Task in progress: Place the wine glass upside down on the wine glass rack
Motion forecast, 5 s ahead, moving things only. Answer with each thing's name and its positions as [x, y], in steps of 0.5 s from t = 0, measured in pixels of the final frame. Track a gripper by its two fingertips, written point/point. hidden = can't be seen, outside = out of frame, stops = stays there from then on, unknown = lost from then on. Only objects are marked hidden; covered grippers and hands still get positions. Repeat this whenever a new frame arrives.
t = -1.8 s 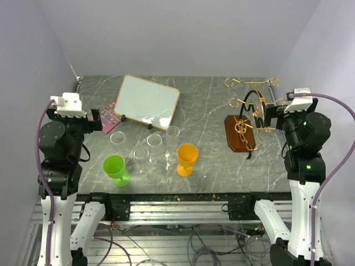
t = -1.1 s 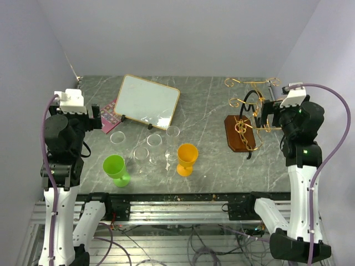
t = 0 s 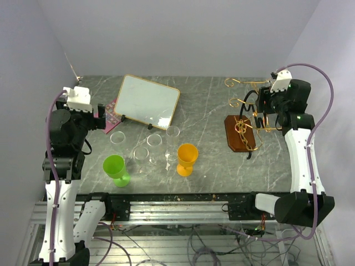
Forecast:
green wine glass: [116, 170] [116, 170] [116, 170] [116, 170] [116, 170] [116, 170] [116, 170] [113, 169] [97, 158] [85, 117] [116, 73]
gold wire glass rack with wooden base: [249, 116] [249, 116] [241, 115] [234, 114] [231, 113] [227, 112] stops
robot's left gripper: [77, 105]/[102, 108] [80, 106]/[104, 110] [84, 107]/[107, 113] [86, 107]/[109, 113] [94, 111]/[115, 119] [99, 127]/[115, 139] [104, 149]/[112, 159] [109, 159]/[109, 159] [92, 153]/[92, 153] [68, 110]/[68, 110] [101, 65]/[101, 65]
robot's right gripper: [256, 102]/[269, 100] [254, 100]/[261, 99] [247, 97]/[252, 96] [231, 94]/[237, 94] [227, 92]/[233, 92] [219, 94]/[239, 91] [227, 92]/[248, 87] [228, 93]/[249, 89] [232, 93]/[255, 88] [231, 92]/[253, 84] [208, 89]/[223, 74]

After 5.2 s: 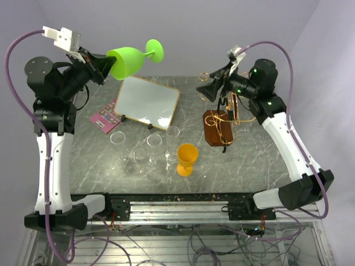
green wine glass: [132, 60] [155, 66] [157, 69] [159, 69] [176, 64] [188, 71] [195, 78] [196, 83] [197, 90] [201, 93] [200, 91]
robot's left gripper: [116, 58]/[116, 58] [140, 64]/[140, 64] [142, 66]/[142, 66] [142, 68]/[143, 68] [133, 68]/[145, 72] [118, 70]/[136, 77] [117, 75]/[135, 82] stops
robot's right gripper: [197, 88]/[209, 75] [181, 76]/[191, 66] [181, 71]/[184, 68] [182, 70]/[182, 69] [201, 63]/[202, 62] [219, 61]/[220, 60] [219, 67]/[219, 66] [218, 70]/[219, 69] [216, 75]/[217, 74] stops

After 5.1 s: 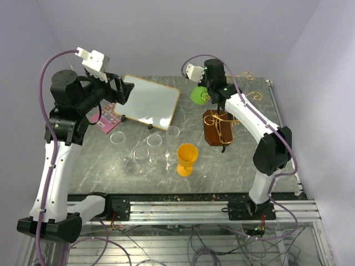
green wine glass: [200, 91] [197, 91] [194, 93] [193, 94] [194, 93] [195, 95] [197, 96] [199, 95] [200, 94] stops
robot's left gripper: [115, 75]/[133, 84] [115, 76]/[134, 85] [115, 76]/[134, 85] [115, 76]/[133, 85] [116, 77]/[134, 86] [116, 77]/[134, 87] [116, 78]/[134, 87] [116, 78]/[134, 88] [117, 80]/[134, 89] [117, 80]/[134, 89] [123, 100]/[136, 113]
robot's right gripper: [217, 74]/[217, 74] [210, 76]/[210, 75] [207, 75]/[207, 75] [204, 76]/[204, 76] [207, 75]/[207, 74] [208, 77]/[208, 76] [209, 81]/[209, 80] [209, 84]/[210, 81] [211, 85]/[212, 78] [214, 83]/[216, 76] [222, 72]/[227, 64]

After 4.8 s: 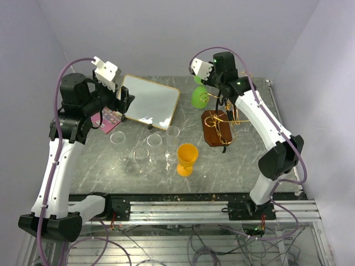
orange wine glass: [187, 158] [187, 158] [187, 158] [187, 159] [189, 163] [196, 161] [188, 129] [178, 90] [176, 69] [178, 70] [183, 71]
robot's left gripper: [118, 86]/[134, 96] [145, 112]/[153, 127] [185, 146]/[180, 163] [187, 159]/[183, 167] [186, 171]/[186, 171] [190, 171]/[190, 171] [170, 138]/[170, 138] [166, 92]/[166, 92] [171, 77]/[171, 77] [172, 77]/[172, 77] [171, 76]/[175, 82]
robot's right gripper: [219, 79]/[222, 72] [224, 72]/[233, 63] [234, 82]/[244, 75] [237, 86]/[246, 78] [240, 87]/[249, 80] [239, 90]/[252, 79] [238, 86]/[256, 74] [234, 74]/[249, 66] [201, 78]/[211, 70] [198, 75]/[201, 73] [204, 69]/[204, 68]

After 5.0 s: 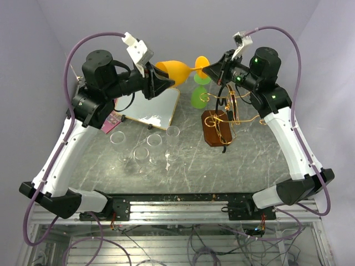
orange wine glass: [180, 72] [222, 60] [263, 52] [281, 70] [273, 87] [260, 89] [253, 91] [245, 93] [238, 93] [239, 89] [240, 86]
robot's left gripper: [171, 76]/[175, 82] [160, 77]/[172, 96] [152, 89]/[163, 111] [149, 91]/[159, 113] [149, 92]/[159, 114] [147, 92]/[157, 114] stops
robot's right gripper: [203, 69]/[204, 69] [238, 58]/[239, 58] [293, 53]/[295, 53] [307, 72]/[308, 71] [287, 77]/[288, 76] [274, 74]/[274, 73] [261, 75]/[262, 74] [251, 77]/[251, 76] [244, 76]/[244, 75] [245, 71]/[245, 70] [247, 70]/[247, 69]

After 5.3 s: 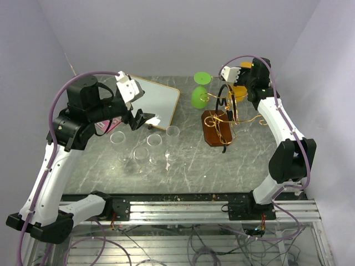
orange wine glass: [241, 85] [242, 85] [243, 87] [244, 89] [245, 91] [245, 93] [244, 95] [244, 96] [244, 94] stops
robot's left gripper: [145, 93]/[155, 114] [144, 93]/[154, 114] [144, 93]/[154, 115] [144, 93]/[154, 115] [144, 93]/[154, 115] [144, 93]/[154, 115] [144, 94]/[154, 116] [144, 94]/[154, 117] [144, 95]/[153, 118] [139, 96]/[150, 117] [131, 98]/[145, 116]
robot's right gripper: [248, 70]/[248, 69] [250, 70]/[250, 69] [251, 71]/[251, 70] [252, 73]/[252, 72] [254, 75]/[254, 74] [253, 76]/[253, 75] [251, 78]/[251, 77] [249, 79]/[250, 78] [249, 82]/[250, 79] [246, 84]/[249, 76] [245, 84]/[252, 73]

